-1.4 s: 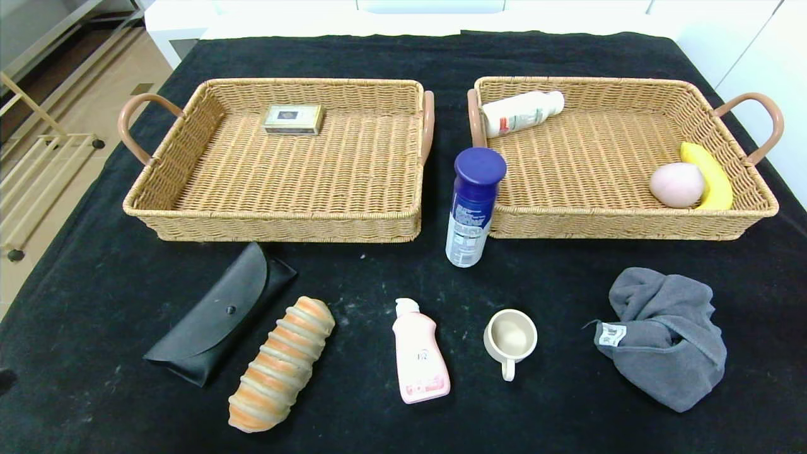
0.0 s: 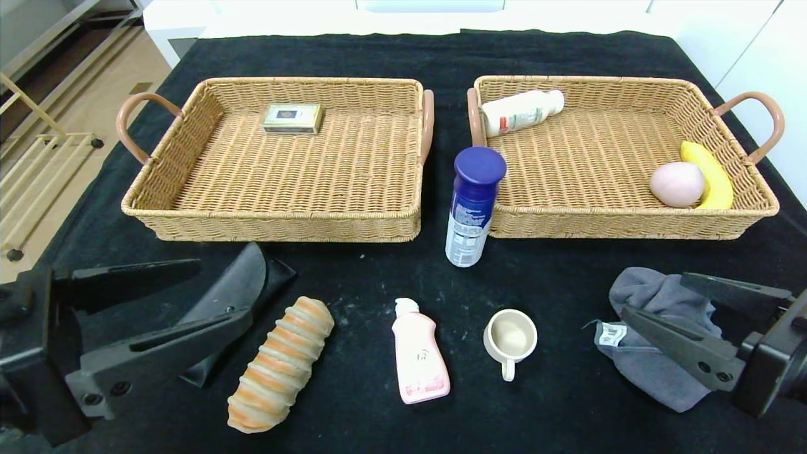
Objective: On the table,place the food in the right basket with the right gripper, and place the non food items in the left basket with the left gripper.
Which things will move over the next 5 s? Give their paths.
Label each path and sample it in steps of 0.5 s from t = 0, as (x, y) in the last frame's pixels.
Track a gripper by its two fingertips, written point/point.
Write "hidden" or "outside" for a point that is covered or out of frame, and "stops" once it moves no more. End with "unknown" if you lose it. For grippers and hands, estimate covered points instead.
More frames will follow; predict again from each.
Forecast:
robot's left gripper: (198, 268)/(239, 318) (204, 270)/(246, 321) (209, 275)/(252, 325) (210, 277)/(254, 327) (212, 278)/(256, 327) (213, 279)/(257, 328) (215, 279)/(259, 328) (215, 280)/(259, 329) (218, 282)/(262, 331) stops
robot's right gripper: (630, 311)/(687, 280) (609, 319)/(666, 285) (522, 273)/(588, 242) (459, 256)/(531, 227) (436, 230)/(509, 210) (438, 210)/(509, 195) (431, 203)/(501, 189) (433, 205)/(482, 195) (443, 207)/(476, 200) (445, 210)/(478, 203) (453, 209)/(487, 201)

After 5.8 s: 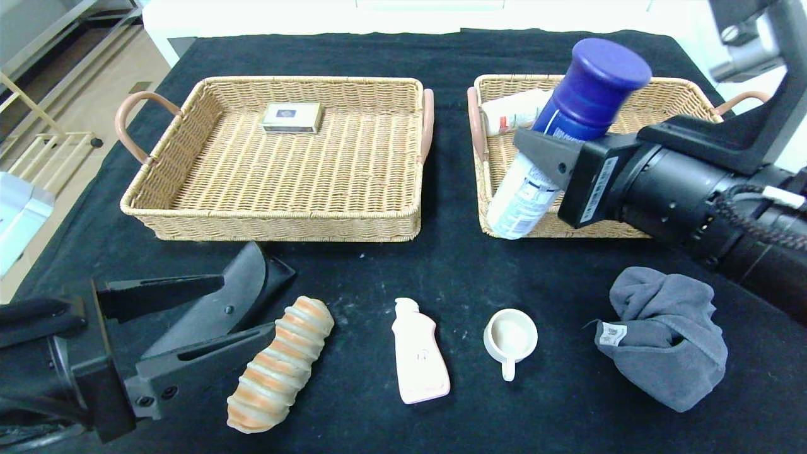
blue and white spray can: (565, 139) (612, 87) (625, 72) (617, 80) (607, 86) (596, 93) (592, 97) stops
robot's right gripper: (521, 138)/(559, 134) (584, 59)/(622, 61) (599, 62)/(634, 63) (593, 72)/(625, 73) (583, 79)/(612, 80) (577, 82)/(605, 83) (565, 78)/(607, 79) (566, 93)/(622, 93) (604, 135)/(674, 130) (628, 203)/(700, 187) (604, 267)/(669, 238)

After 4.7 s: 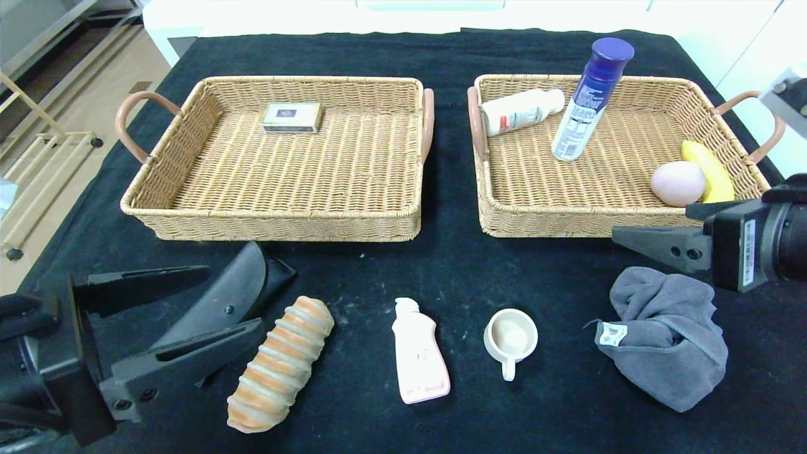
robot's left gripper: (206, 274)/(251, 328) (207, 277)/(252, 331) (212, 280)/(257, 333) (213, 280)/(258, 332) (213, 281)/(259, 333) (211, 279)/(258, 330) (188, 266)/(247, 306) (126, 275)/(198, 305) (133, 277)/(200, 305) (153, 291)/(217, 324) (179, 293)/(239, 324)
robot's right gripper: (621, 229)/(692, 209) (597, 280)/(660, 247) (576, 310)/(637, 266) (545, 306)/(605, 256) (507, 353)/(553, 281) (499, 346)/(545, 273) (511, 351)/(552, 278) (539, 337)/(576, 262) (548, 333)/(583, 257) stops

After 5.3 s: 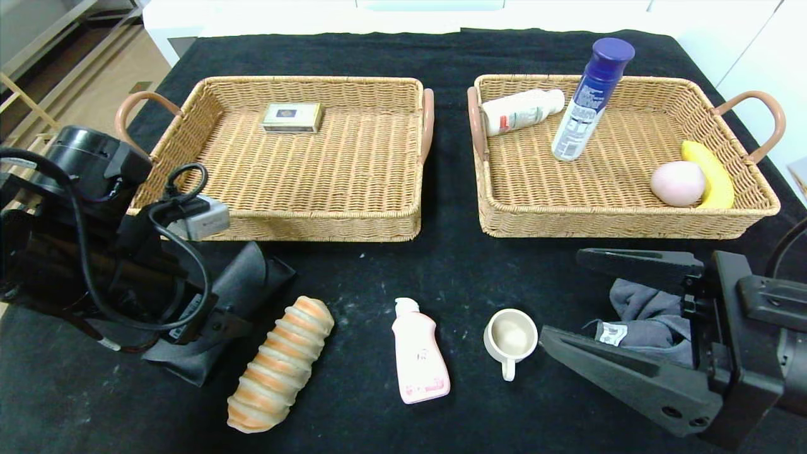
black glasses case: (222, 315) (222, 315) (222, 315) (217, 310) (217, 310) (214, 304) (208, 231) (202, 158) (234, 116) (261, 98) (283, 96)
robot's left gripper: (184, 296)/(243, 327) (195, 295)/(252, 324) (204, 302)/(250, 326) (216, 308)/(241, 321) (218, 307)/(242, 320) (214, 304)/(239, 317) (184, 251)/(214, 263) (198, 168)/(230, 174) (233, 124)/(263, 126) (259, 98)/(287, 99) (282, 98)/(307, 98)

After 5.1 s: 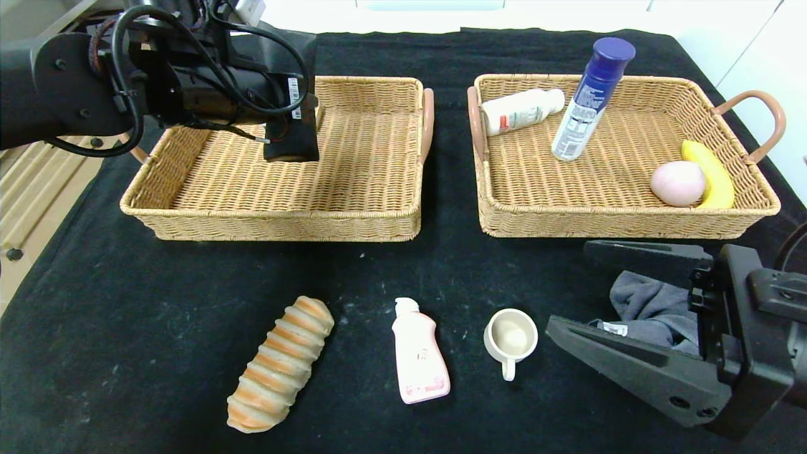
black glasses case: (289, 96) (331, 127) (346, 138) (347, 138) hidden (348, 139) stops
robot's left gripper: (285, 100)/(309, 101) (276, 105)/(321, 106) (285, 119)/(342, 120) (304, 159)/(375, 157) (333, 228)/(417, 220) (356, 294)/(443, 292) (356, 323)/(442, 326) (367, 338)/(449, 342) (371, 345)/(451, 349) (386, 353)/(429, 356) (389, 354)/(426, 357)
robot's right gripper: (556, 323)/(592, 250) (557, 327)/(592, 251) (561, 325)/(596, 249) (585, 312)/(617, 233) (627, 291)/(654, 211) (637, 295)/(660, 211) (646, 292)/(667, 207) (681, 312)/(691, 211) (692, 315)/(698, 210) (683, 321)/(691, 216) (679, 324)/(688, 219)

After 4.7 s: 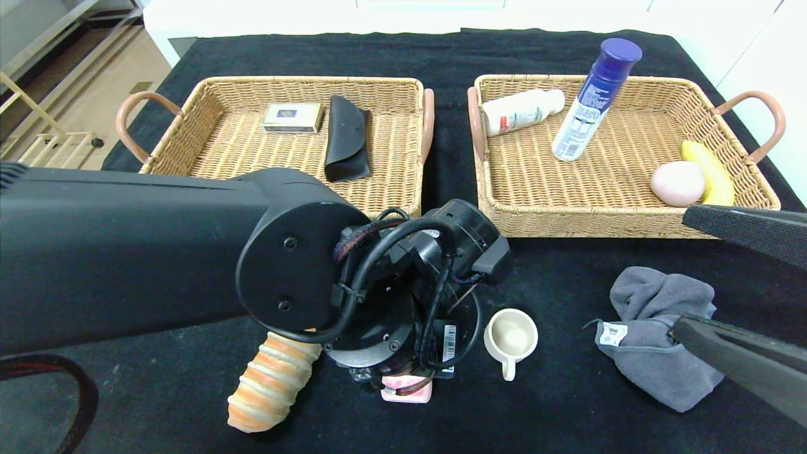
pink bottle: (409, 353) (409, 353) (406, 353) (395, 340) (364, 286) (329, 210) (306, 151) (302, 129) (303, 120) (310, 165) (281, 165)
robot's left gripper: (389, 353)/(426, 356) (389, 355)/(426, 357) (389, 355)/(427, 358) (378, 344)/(418, 346) (349, 296)/(391, 295) (312, 220)/(352, 216) (290, 149)/(324, 141) (278, 125)/(308, 118) (288, 126)/(316, 120) (286, 131)/(325, 124) (277, 132)/(328, 122)
robot's right gripper: (682, 322)/(691, 217) (678, 323)/(687, 219) (673, 324)/(684, 220) (677, 318)/(686, 216) (666, 321)/(678, 220) (664, 323)/(676, 222) (661, 326)/(674, 224) (652, 336)/(666, 231) stops

